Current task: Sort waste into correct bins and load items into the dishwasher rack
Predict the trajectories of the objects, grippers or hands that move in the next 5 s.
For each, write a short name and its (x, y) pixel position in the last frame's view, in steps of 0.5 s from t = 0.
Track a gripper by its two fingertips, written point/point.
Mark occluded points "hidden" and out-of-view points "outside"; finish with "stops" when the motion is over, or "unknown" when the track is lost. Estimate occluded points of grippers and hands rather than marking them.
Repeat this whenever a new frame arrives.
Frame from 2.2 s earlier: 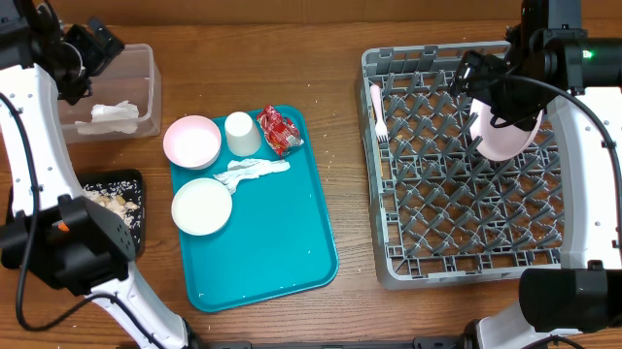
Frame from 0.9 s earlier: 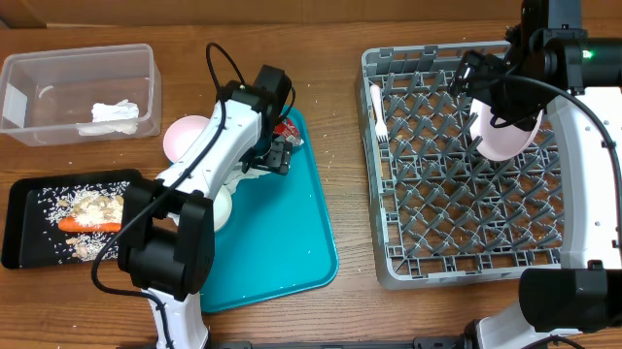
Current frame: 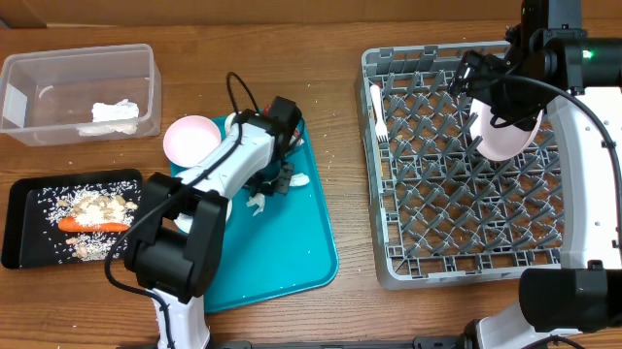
crumpled white napkin: (275, 189) (272, 107) (115, 60) (114, 100) stops
red wrapper: (279, 131) (279, 131) (279, 131) (279, 131) (279, 131) hidden (279, 130) (278, 128) hidden (101, 74) (121, 100)
robot's left gripper: (263, 189)/(263, 189) (255, 117)/(255, 117) (97, 59)/(112, 48) (103, 85)/(130, 61) (263, 101)/(309, 101) (278, 129)/(318, 152) (271, 141)/(298, 163) (278, 148)/(278, 148) (266, 36)/(266, 36) (78, 51)/(83, 49) (71, 104)/(96, 86)

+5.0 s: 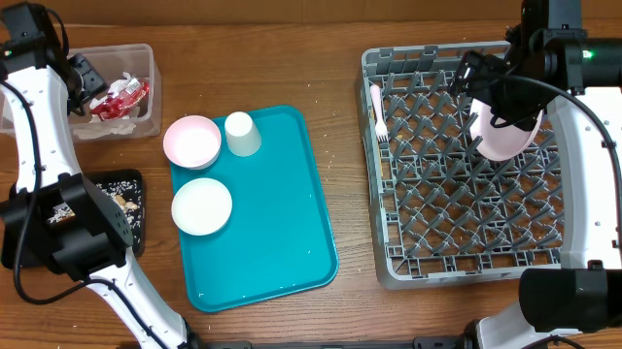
white bowl: (201, 207) (201, 207) (201, 207) (201, 207) (201, 207) (201, 207) (201, 207) (207, 219) (230, 204) (295, 154) (428, 154)
robot's left gripper: (71, 104)/(96, 86) (80, 147)/(119, 101) (56, 187)/(77, 132) (33, 198)/(47, 140) stops
robot's right gripper: (449, 87)/(496, 112) (450, 87)/(496, 112) (450, 87)/(496, 112) (417, 73)/(455, 101) (268, 138)/(317, 133) (216, 202)/(245, 194) (222, 210)/(244, 205) (228, 220)/(237, 218) (260, 200)/(260, 200) (332, 145)/(332, 145) (471, 173)/(471, 173)

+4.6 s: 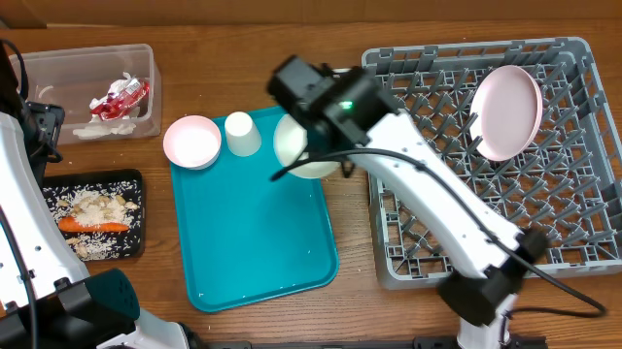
white bowl: (308, 144) (458, 156) hidden (605, 182) (591, 180) (569, 176) (547, 173) (554, 187) (561, 197) (551, 183) (555, 192)
pink plate: (506, 112) (506, 112) (506, 112) (506, 112) (504, 109) (500, 104) (496, 98) (502, 105) stops
robot's right gripper: (349, 144)/(350, 144) (507, 176)/(507, 177) (615, 188)/(615, 188) outside (592, 210)/(592, 210) (569, 207)/(569, 207) (548, 202)/(549, 202) (566, 223)/(566, 223) (573, 221)/(573, 222) (563, 220)/(563, 220) (557, 219)/(561, 223)

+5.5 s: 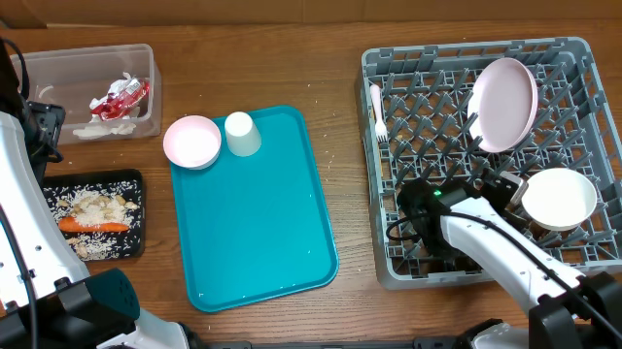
white bowl: (559, 199) (563, 199) (566, 201) hidden (553, 220) (558, 224) (564, 228) (564, 217) (500, 182) (457, 171) (445, 178)
robot's right gripper: (519, 223)/(525, 226) (528, 203)/(554, 228) (494, 179)/(542, 213) (503, 192)/(543, 219) (509, 202)/(522, 210) (520, 193)/(543, 208) (536, 204)/(548, 213) (547, 187)/(547, 188) (480, 162)/(480, 162) (444, 166)/(444, 166) (441, 170)/(441, 170)

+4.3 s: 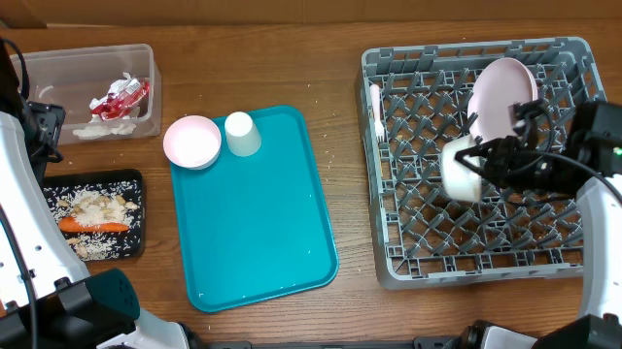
white bowl: (462, 169) (449, 176) (447, 180) (456, 177) (454, 174) (450, 170) (448, 170) (457, 174) (469, 185) (476, 201) (475, 206)
robot's right gripper: (455, 158)/(455, 158) (440, 170)/(440, 170) (448, 168)/(448, 169) (460, 162)/(461, 162) (459, 159)/(459, 160) (454, 154)/(454, 154) (452, 160)/(452, 161) (459, 161)/(460, 163) (495, 165)/(498, 172) (531, 165)/(549, 185) (474, 176)/(486, 183)

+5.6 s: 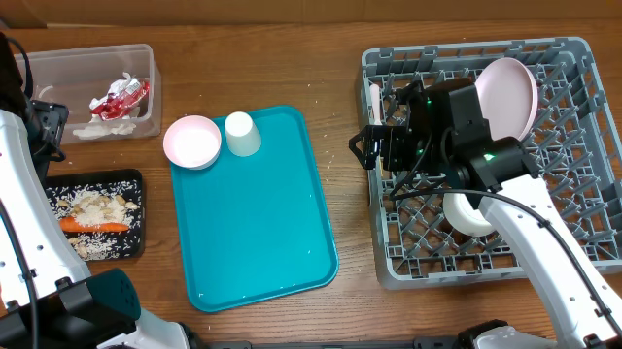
pink bowl: (192, 142) (192, 142) (192, 142) (192, 142) (192, 142) (192, 142) (192, 142) (192, 142) (194, 147) (219, 163) (235, 171)
white cup: (242, 134) (242, 134) (242, 134) (242, 134) (242, 134) (242, 134) (242, 134) (243, 128) (248, 129) (268, 129) (282, 131)
robot's left gripper: (35, 196)/(50, 139) (35, 196)/(50, 139) (35, 196)/(50, 139) (110, 159)/(139, 108) (153, 133)/(198, 108) (188, 149)/(221, 143) (191, 153)/(224, 150) (196, 152)/(229, 153) (203, 168)/(226, 169) (232, 173)/(247, 174) (311, 193)/(326, 197)

